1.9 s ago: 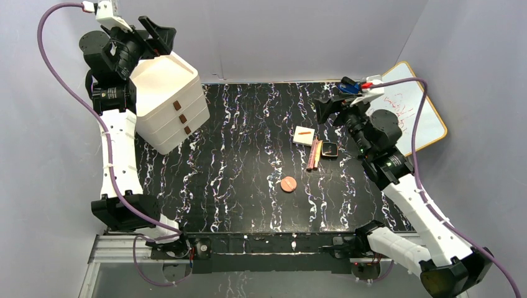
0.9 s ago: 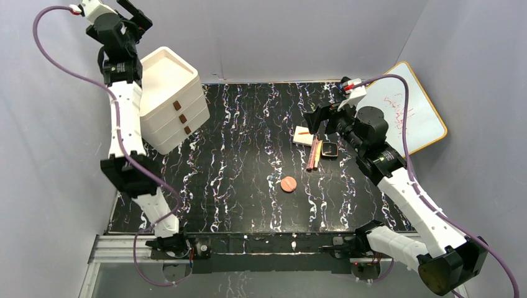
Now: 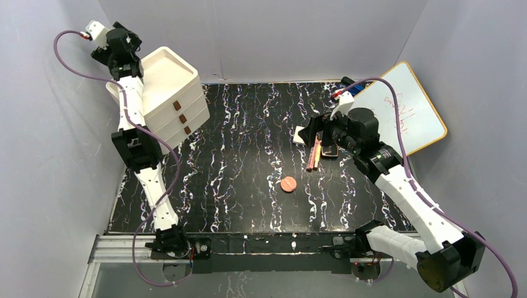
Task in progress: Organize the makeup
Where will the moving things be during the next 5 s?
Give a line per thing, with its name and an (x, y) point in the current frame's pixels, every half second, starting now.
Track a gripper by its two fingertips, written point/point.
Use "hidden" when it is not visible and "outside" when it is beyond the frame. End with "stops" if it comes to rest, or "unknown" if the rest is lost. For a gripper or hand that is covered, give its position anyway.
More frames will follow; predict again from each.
cream drawer organizer: (161, 100) (161, 100) (170, 104) (177, 107) (179, 109) stops
cream drawer with brown handle: (159, 91) (159, 91) (168, 95) (176, 99) (179, 101) (179, 101) (179, 101) (179, 101) (186, 109) (201, 122) (203, 124)
cream drawer with brown handle: (165, 105) (165, 105) (173, 109) (181, 112) (184, 114) stops
robot's left gripper: (113, 54)/(126, 35) (114, 71)/(127, 53) (123, 72)/(138, 56) (135, 77)/(152, 62) (138, 78)/(155, 64) (138, 78)/(156, 64) (139, 78)/(157, 65) (139, 79)/(157, 65) (140, 78)/(159, 65) (141, 78)/(160, 66) (143, 79)/(162, 67)
robot's right gripper: (299, 131)/(320, 125) (295, 134)/(316, 128) (296, 134)/(316, 128) (266, 152)/(284, 141) (225, 130)/(238, 121) (197, 128)/(206, 120) (193, 125)/(199, 120) (196, 121)/(196, 121) (203, 126)/(203, 126) (225, 143)/(225, 143) (236, 173)/(255, 159)

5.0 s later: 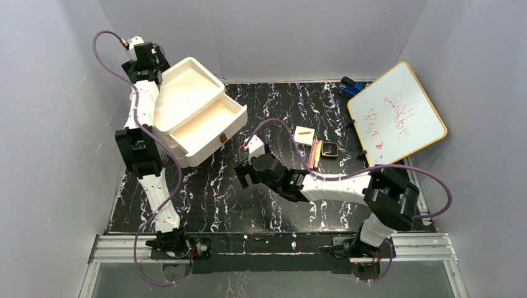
white square box with orange mark: (304, 136) hidden (304, 136) (304, 134) (300, 127) (276, 103) (239, 113) (226, 114) (220, 120) stops
robot's right gripper: (237, 173)/(256, 159) (281, 129)/(304, 131) (292, 134)/(313, 138) (295, 131)/(315, 135) (296, 130)/(313, 133) (265, 93)/(286, 92) (227, 107)/(246, 101) (211, 109)/(230, 100) (209, 115)/(226, 105) (214, 114)/(235, 100) (274, 88)/(304, 86)

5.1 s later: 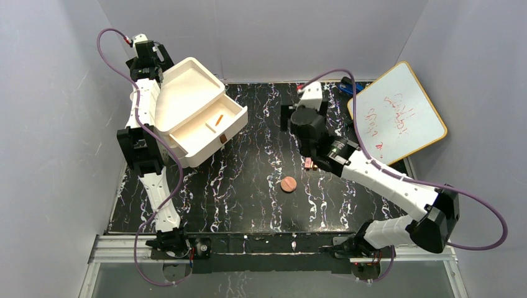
slim yellow-gold makeup tube: (318, 155) (318, 155) (318, 155) (318, 155) (318, 154) (318, 154) (318, 154) (317, 154) hidden (249, 102) (213, 117)
robot's right gripper: (286, 112)/(311, 111) (330, 161)/(342, 166) (324, 162)/(333, 167) (320, 154)/(329, 158) (317, 149)/(325, 152) (319, 150)/(324, 153) (316, 151)/(322, 154) (319, 154)/(320, 154) (301, 107)/(301, 107) (232, 100)/(233, 100) (205, 107)/(205, 107)

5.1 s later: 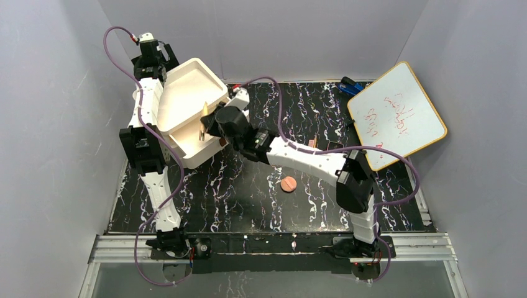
cream drawer with brown handle: (205, 127) (205, 127) (205, 127) (205, 127) (194, 115) (184, 105) stops
cream drawer with brown handle: (189, 119) (189, 119) (189, 119) (189, 119) (189, 119) (189, 119) (189, 119) (189, 119) (189, 119) (195, 125) (208, 137)
slim yellow-gold makeup tube: (203, 121) (199, 140) (200, 139) (201, 138) hidden hidden hidden hidden hidden hidden hidden
robot's right gripper: (204, 119)/(204, 119) (187, 120)/(208, 128) (194, 145)/(215, 128) (221, 179)/(237, 161) (197, 156)/(212, 137) (192, 141)/(207, 122) (205, 140)/(219, 127) (203, 138)/(215, 128) (205, 133)/(206, 132) (215, 138)/(215, 138) (232, 154)/(232, 154)

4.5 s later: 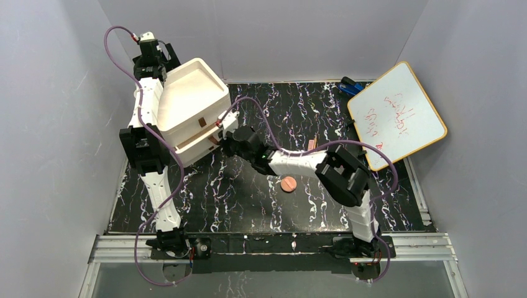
cream drawer with brown handle: (196, 126) (209, 138) (216, 144) stops
round peach powder puff: (288, 184) hidden hidden hidden hidden hidden (262, 142) hidden (233, 141) stops
robot's right gripper: (219, 140)/(219, 140) (233, 155)/(233, 155) (249, 172)/(259, 165) (276, 175)/(288, 170) (288, 183)/(296, 180) (291, 180)/(291, 180) (273, 152)/(273, 152) (246, 126)/(246, 126) (227, 135)/(243, 126) (258, 102)/(277, 96) (317, 124)/(335, 126)

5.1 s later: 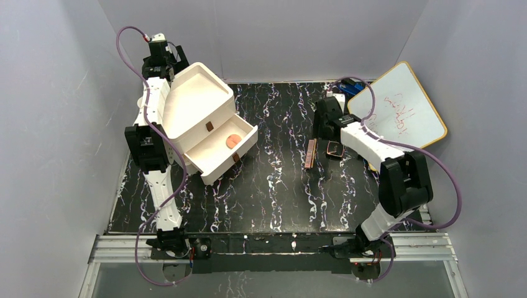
black square compact: (335, 150) (335, 150) (335, 148) (333, 144) (310, 117) (274, 101) (241, 122) (228, 139) (226, 143) stops
robot's right gripper: (319, 134)/(337, 136) (331, 148)/(352, 154) (326, 150)/(346, 156) (327, 145)/(343, 150) (314, 127)/(332, 129) (264, 104)/(283, 100) (229, 127)/(245, 119) (223, 141)/(238, 132) (220, 143)/(239, 130) (230, 125)/(251, 111) (255, 165)/(273, 151)

